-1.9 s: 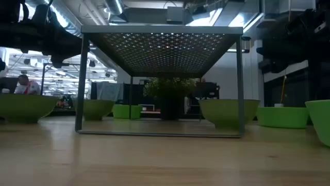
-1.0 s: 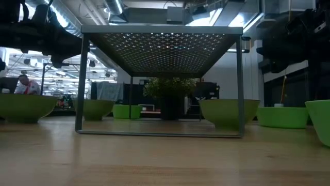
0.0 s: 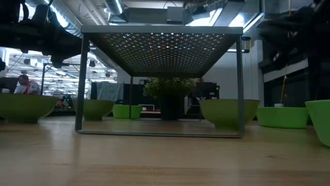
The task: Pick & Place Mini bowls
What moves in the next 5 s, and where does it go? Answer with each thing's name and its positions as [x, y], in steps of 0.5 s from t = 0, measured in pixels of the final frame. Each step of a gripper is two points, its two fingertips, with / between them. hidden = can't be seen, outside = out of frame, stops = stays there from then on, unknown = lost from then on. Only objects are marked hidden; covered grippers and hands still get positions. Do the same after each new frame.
bright green mini bowl: [327, 123] [327, 123] [327, 123] [327, 123] [327, 123] [327, 123] [327, 123] [326, 123] [325, 119] [321, 100] [317, 80]
robot's right gripper: [264, 26]/[258, 35] [245, 15]/[241, 22] outside outside outside outside outside outside outside outside outside

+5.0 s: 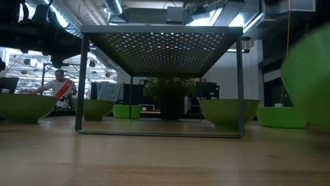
bright green mini bowl: [317, 80] hidden [169, 1] [170, 18] [169, 41] hidden hidden hidden hidden hidden hidden
robot's right gripper: outside outside outside [172, 18]/[171, 18] [173, 49]/[173, 49] [170, 55]/[170, 54] [171, 50]/[169, 49] [169, 16]/[168, 20] outside/[179, 2] outside/[209, 5] [261, 23]/[256, 32]

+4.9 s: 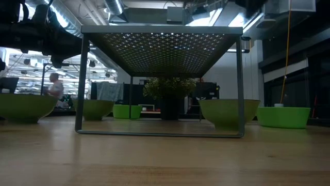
olive green footed bowl: hidden hidden hidden hidden hidden [329, 93] [315, 53] [272, 14] hidden [181, 0] [176, 12]
robot's right gripper: [254, 16]/[247, 24] [315, 58]/[313, 66] outside outside outside outside [325, 42]/[325, 42] outside outside outside [188, 36]/[186, 35]

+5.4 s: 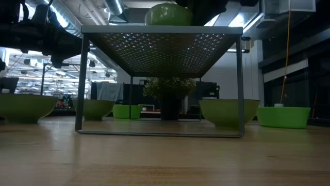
robot's right gripper: [187, 37]/[185, 36] [191, 35]/[184, 35] [188, 24]/[179, 24] outside outside outside outside outside outside outside outside

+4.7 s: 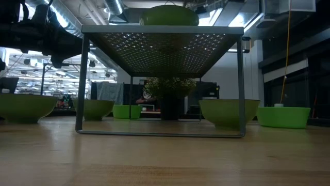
robot's right gripper: outside outside outside outside/[243, 1] [269, 27]/[267, 31] [297, 70]/[295, 68] [287, 71]/[287, 69] [274, 70]/[275, 69] [279, 88]/[280, 85] [285, 92]/[286, 90] [292, 76]/[295, 74]

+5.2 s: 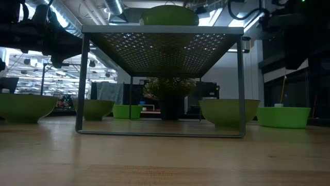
bright green mini bowl: [283, 117] [283, 117] [283, 117] [283, 117] [283, 117] [274, 102] [260, 77] [245, 51] [202, 14] [173, 14] hidden
robot's right gripper: [283, 75]/[288, 76] [283, 82]/[287, 83] [268, 101]/[272, 99] [266, 108]/[270, 106] [273, 117]/[276, 115] [279, 123]/[281, 122] [278, 116]/[278, 116] [243, 62]/[243, 62] [194, 9]/[194, 10] [176, 21]/[176, 21] [170, 43]/[169, 43]

